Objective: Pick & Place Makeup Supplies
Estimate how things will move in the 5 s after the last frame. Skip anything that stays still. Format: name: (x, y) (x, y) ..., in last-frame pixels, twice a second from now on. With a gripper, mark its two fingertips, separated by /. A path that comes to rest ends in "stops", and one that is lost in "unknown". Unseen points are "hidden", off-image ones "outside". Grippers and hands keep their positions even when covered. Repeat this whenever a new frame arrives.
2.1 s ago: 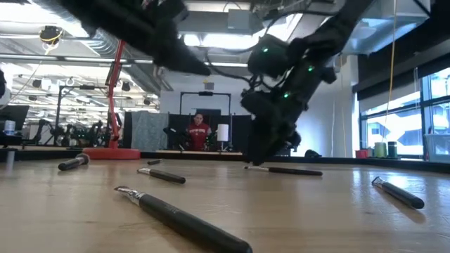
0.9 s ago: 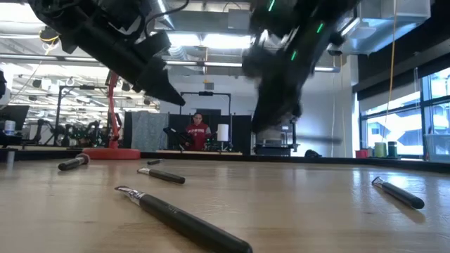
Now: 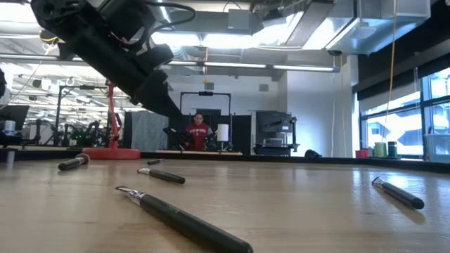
slim black makeup brush: hidden hidden (406, 180) (408, 184) (408, 184) (408, 184) (405, 168) hidden hidden hidden hidden
flat-headed black makeup brush: (398, 193) (398, 193) (383, 190) (309, 188) stops
robot's left gripper: (182, 119)/(183, 119) (182, 118)/(183, 119) (182, 118)/(183, 119) (191, 107)/(192, 107) (191, 105)/(192, 105) (194, 102)/(195, 102) stops
robot's right gripper: outside outside outside (369, 75)/(371, 81) (355, 166)/(359, 168) (346, 191)/(349, 192) (345, 178)/(345, 178) outside outside outside (440, 2)/(436, 8)

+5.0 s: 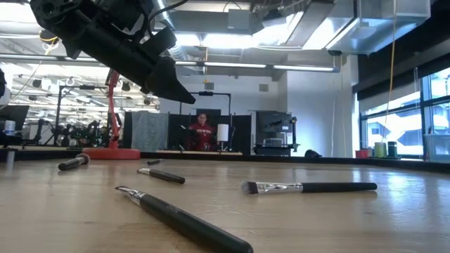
flat-headed black makeup brush: (309, 188) (309, 188) (309, 188) (312, 188) (313, 163) hidden hidden hidden hidden hidden hidden
robot's left gripper: (194, 102)/(195, 102) (193, 103)/(193, 103) (187, 107)/(187, 108) stops
robot's right gripper: (440, 2)/(436, 8) (295, 44)/(292, 55) (247, 154)/(239, 169) (256, 198)/(248, 200) (248, 188)/(247, 188) outside outside outside outside outside (442, 42)/(443, 45)

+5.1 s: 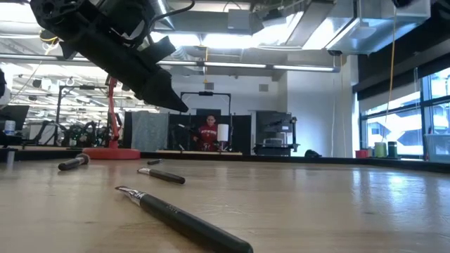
black and silver makeup brush: (162, 176) (162, 176) (162, 176) (162, 176) (162, 176) (162, 176) (162, 176) (165, 175) (191, 168) (231, 137) (272, 107)
robot's left gripper: (186, 110)/(187, 111) (186, 111)/(187, 111) (187, 110)/(188, 110) (187, 110)/(187, 110) (187, 110)/(187, 110) (172, 130)/(170, 131) (150, 150)/(137, 149) (144, 183)/(131, 183) (140, 178)/(139, 178) (199, 128)/(199, 128) (238, 75)/(238, 75)
robot's right gripper: outside outside outside outside outside (316, 82)/(317, 83) (340, 127)/(341, 128) (341, 126)/(341, 127) (324, 122)/(324, 122) (249, 89)/(252, 102) (253, 76)/(253, 95)

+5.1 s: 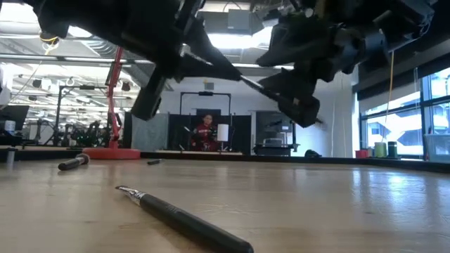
black and silver makeup brush: (280, 100) (267, 113) (259, 121) (269, 112) (288, 104) (307, 101) hidden hidden hidden hidden hidden
robot's left gripper: (240, 79)/(240, 79) (244, 76)/(244, 77) (243, 77)/(243, 78) (244, 74)/(244, 74) (247, 70)/(247, 71) (226, 69)/(228, 74) (217, 130)/(219, 133) (208, 133)/(210, 137) (194, 129)/(197, 132) (162, 146)/(169, 147) (156, 159)/(163, 160)
robot's right gripper: (259, 65)/(256, 86) (256, 72)/(254, 91) (255, 76)/(253, 93) (250, 75)/(249, 90) (247, 74)/(247, 77) (314, 39)/(313, 41) outside outside outside outside outside

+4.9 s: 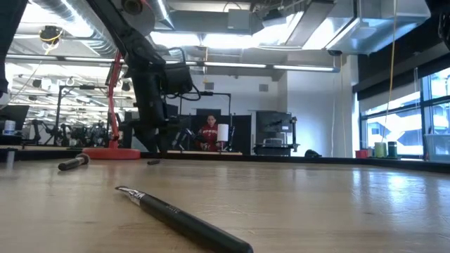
small black makeup brush: (155, 162) (170, 150) (191, 129) (237, 77) (277, 35) (297, 34) (326, 39) hidden hidden hidden hidden
robot's left gripper: (156, 157)/(163, 157) (161, 163)/(163, 163) (229, 103)/(229, 103) (271, 13)/(271, 12) (286, 2)/(286, 2) outside (308, 21)/(309, 17) (292, 57)/(297, 48) (271, 14)/(275, 6) (250, 37)/(254, 31) (168, 116)/(162, 116)
robot's right gripper: outside outside outside (329, 8)/(334, 34) (296, 2)/(294, 25) (286, 21)/(285, 32) (297, 31)/(298, 33) outside outside outside outside

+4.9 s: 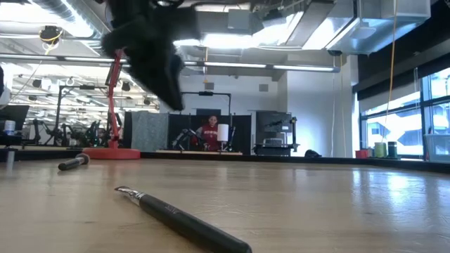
thick black makeup brush: (74, 162) (74, 162) (74, 162) (74, 163) (75, 164) (169, 129) (275, 52) (304, 51) (304, 60) hidden hidden
robot's left gripper: (181, 110)/(176, 110) (112, 121)/(117, 126) (80, 138)/(90, 146) (67, 154)/(92, 161) (74, 169)/(88, 171) (178, 127)/(183, 125) (259, 36)/(262, 31) (284, 32)/(287, 27) (286, 38)/(288, 33) (287, 37)/(290, 30) (284, 47)/(286, 40)
robot's right gripper: outside outside outside outside outside (333, 6)/(338, 11) (307, 36)/(307, 41) (305, 26)/(300, 43) (284, 41)/(283, 49) (312, 41)/(311, 44) outside

